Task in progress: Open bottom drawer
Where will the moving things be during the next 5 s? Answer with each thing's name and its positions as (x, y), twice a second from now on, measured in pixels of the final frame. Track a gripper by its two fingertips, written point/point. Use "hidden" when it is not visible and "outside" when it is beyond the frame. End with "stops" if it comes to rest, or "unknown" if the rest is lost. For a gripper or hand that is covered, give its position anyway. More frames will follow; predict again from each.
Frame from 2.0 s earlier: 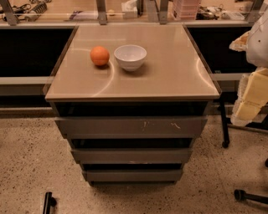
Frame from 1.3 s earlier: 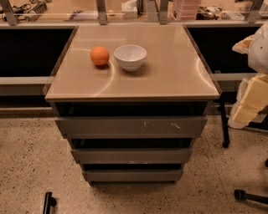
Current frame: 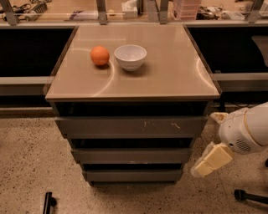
white gripper with yellow fingers: (211, 115)/(193, 174) (200, 141)/(179, 192) (191, 169)/(167, 211) (189, 172)/(163, 207) (187, 175)/(159, 203) (182, 178)/(157, 199) (173, 183)/(160, 193) (168, 185)/(165, 188) (161, 181)/(160, 184) (154, 177)/(152, 180) (148, 178)/(147, 181)

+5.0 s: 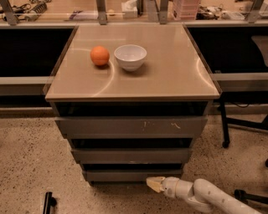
white gripper with yellow fingers: (148, 178)/(147, 181) (147, 178)/(146, 181) (147, 180)/(146, 182) (149, 174)/(147, 177) (150, 169)/(149, 172) (151, 165)/(149, 167) (149, 163)/(148, 165) (149, 163)/(148, 165) (149, 164)/(148, 167) (150, 166)/(149, 169) (151, 168)/(150, 171)

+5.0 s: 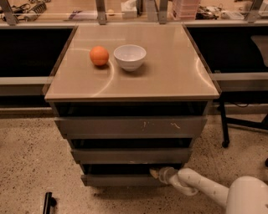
gray drawer: (132, 176) (132, 179) (133, 183) (133, 183) (133, 185) (132, 187) (132, 191) (132, 195) stops
white gripper with yellow fingers: (151, 168)/(150, 171) (156, 174)/(154, 176) (157, 179)/(155, 182) (156, 182)/(154, 184) (156, 185)/(155, 188) (156, 190)/(155, 193) (156, 197)/(155, 199) (158, 206)/(156, 209) (159, 205)/(157, 208) (161, 201)/(158, 204) (163, 199)/(155, 207)

